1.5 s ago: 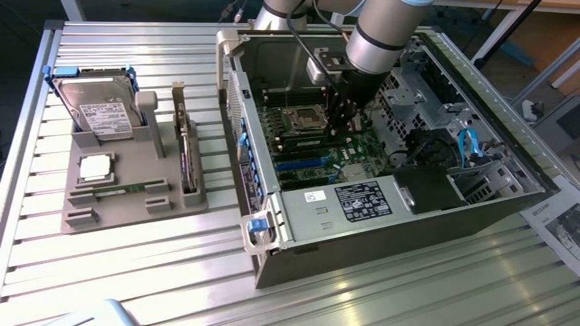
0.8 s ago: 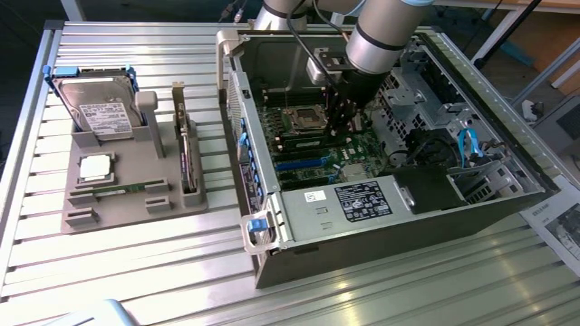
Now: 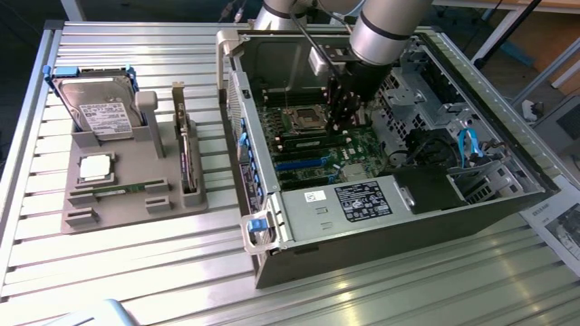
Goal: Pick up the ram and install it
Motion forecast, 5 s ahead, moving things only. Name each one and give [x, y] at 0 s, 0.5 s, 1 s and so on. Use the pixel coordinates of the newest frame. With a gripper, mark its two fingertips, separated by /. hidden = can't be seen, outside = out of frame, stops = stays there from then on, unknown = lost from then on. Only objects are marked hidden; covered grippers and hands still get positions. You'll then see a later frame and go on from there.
black robot gripper: [330, 131]/[333, 133] [334, 124]/[338, 125] [338, 116]/[342, 118] [342, 106]/[346, 108] [345, 99]/[349, 101] [348, 93]/[352, 95] [349, 91]/[352, 93] [349, 90]/[353, 91] [350, 88]/[354, 90] [351, 86]/[354, 88] [356, 86]/[360, 87]

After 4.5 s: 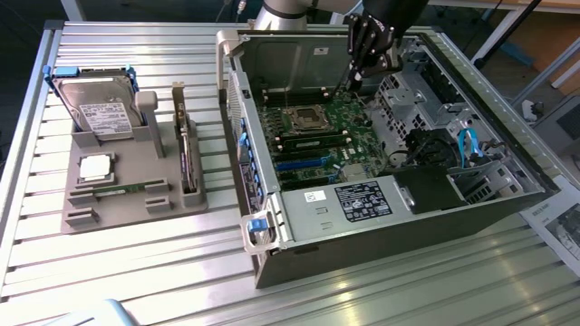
black robot gripper: [351, 86]/[354, 88] [356, 86]/[360, 87] [361, 85]/[365, 87] [366, 85]/[370, 86] [372, 84]/[375, 86] [370, 86]/[374, 88] [368, 92]/[371, 93] [365, 97]/[369, 98] [363, 101]/[367, 102] stops

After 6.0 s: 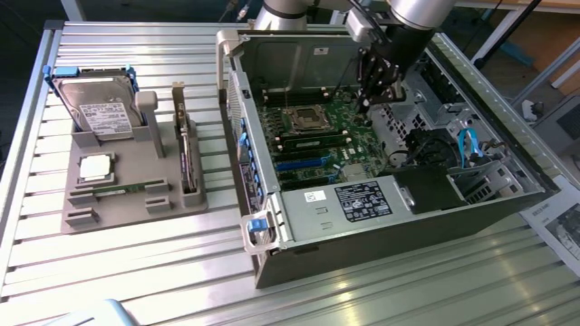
black robot gripper: [359, 110]/[362, 111] [358, 112]/[361, 114] [357, 114]/[360, 116] [355, 116]/[359, 118] [354, 119]/[358, 120] [353, 121]/[356, 123] [351, 124]/[355, 125] [350, 126]/[353, 128] stops

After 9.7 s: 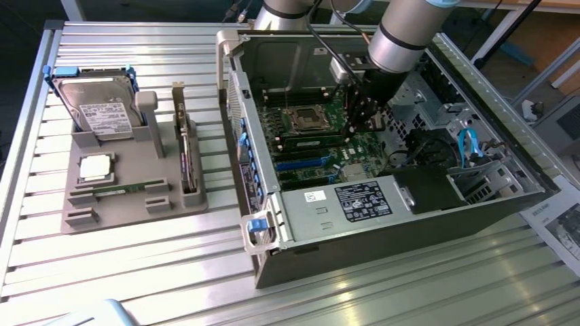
black robot gripper: [344, 134]/[348, 136] [345, 133]/[349, 135] [343, 132]/[347, 134] [339, 133]/[343, 135] [334, 133]/[338, 135] [330, 134]/[333, 135] [325, 134]/[329, 136] [321, 134]/[325, 136] [317, 135]/[321, 136] stops

